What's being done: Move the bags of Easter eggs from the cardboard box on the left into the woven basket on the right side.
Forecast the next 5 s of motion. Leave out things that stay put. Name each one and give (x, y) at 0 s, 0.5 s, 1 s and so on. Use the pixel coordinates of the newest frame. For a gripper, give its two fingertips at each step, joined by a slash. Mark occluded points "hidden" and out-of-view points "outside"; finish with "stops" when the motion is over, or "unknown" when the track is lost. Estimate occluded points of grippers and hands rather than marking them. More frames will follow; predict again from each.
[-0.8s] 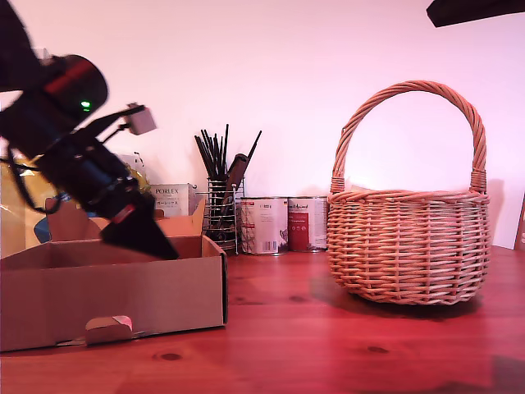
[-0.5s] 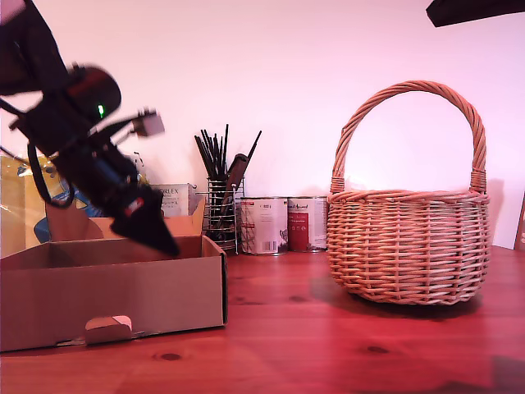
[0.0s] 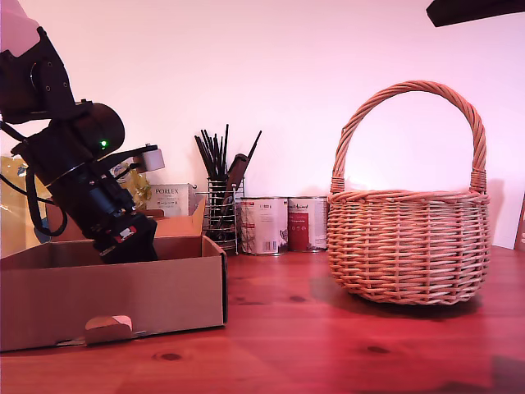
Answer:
red bag of Easter eggs: hidden hidden (130, 278) (126, 276) (123, 259) (123, 244) (148, 176) (284, 75) (359, 104) (386, 125) (402, 143)
left gripper: (165, 286)/(154, 276) (162, 295)/(152, 284) (164, 298)/(155, 286) (158, 295)/(152, 284) (155, 274)/(150, 264) (158, 261)/(153, 250) (177, 181)/(172, 168) (315, 79)/(308, 66) (389, 103)/(382, 90) (415, 124)/(408, 111) (430, 144)/(422, 130)
right gripper: (435, 25)/(427, 11) (434, 25)/(427, 10) (433, 23)/(425, 8) (432, 23)/(425, 8) (432, 23)/(425, 8) (432, 23)/(425, 8) (432, 23)/(425, 8) (459, 11)/(451, 0) outside outside outside

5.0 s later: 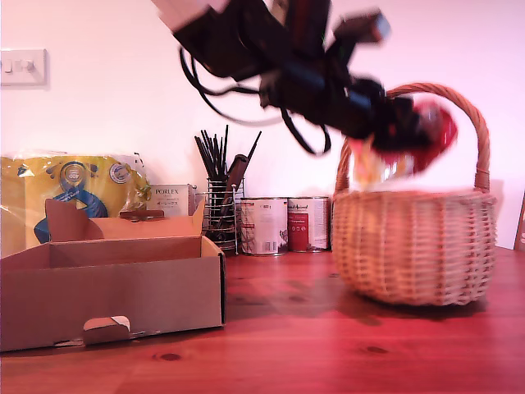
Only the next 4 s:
red bag of Easter eggs: (402, 143) (406, 164) (411, 185) (413, 194) stops
left gripper: (430, 144)/(422, 130) (432, 158)/(422, 147) (434, 172)/(422, 164) (425, 169)/(410, 162) (403, 146)/(388, 143) (346, 133)/(331, 129) (224, 120)/(211, 116) (73, 85)/(65, 80) outside

